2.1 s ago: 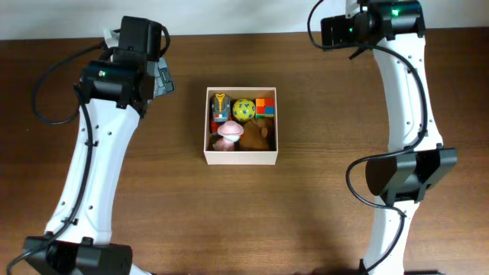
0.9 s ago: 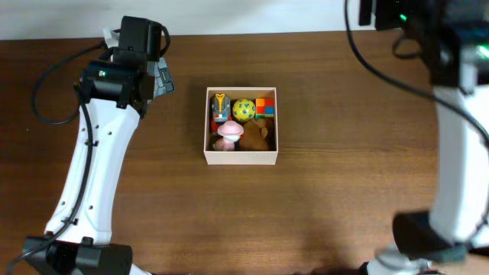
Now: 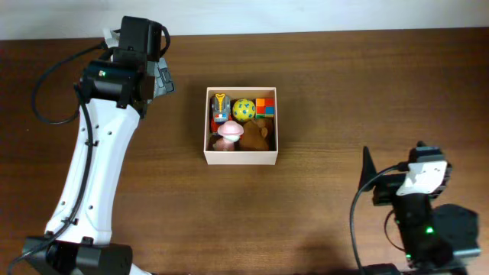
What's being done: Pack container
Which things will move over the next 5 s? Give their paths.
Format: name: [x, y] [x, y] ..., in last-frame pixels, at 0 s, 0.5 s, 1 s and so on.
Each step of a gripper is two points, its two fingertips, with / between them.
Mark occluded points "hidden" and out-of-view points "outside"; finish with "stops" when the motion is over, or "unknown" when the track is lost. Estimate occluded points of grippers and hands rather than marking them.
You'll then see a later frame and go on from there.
robot's right gripper: [365, 147]/[415, 142] [352, 160]/[397, 157] [348, 166]/[391, 163] [345, 167]/[386, 163] stops

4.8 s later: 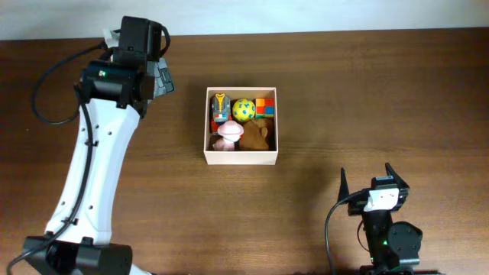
robot's left gripper: [108, 90]/[151, 77] [53, 91]/[107, 65] [60, 120]/[106, 92] [93, 159]/[129, 138] [97, 177]/[131, 159] [101, 180]/[135, 164] [103, 183]/[137, 166] [106, 183]/[142, 168] stops

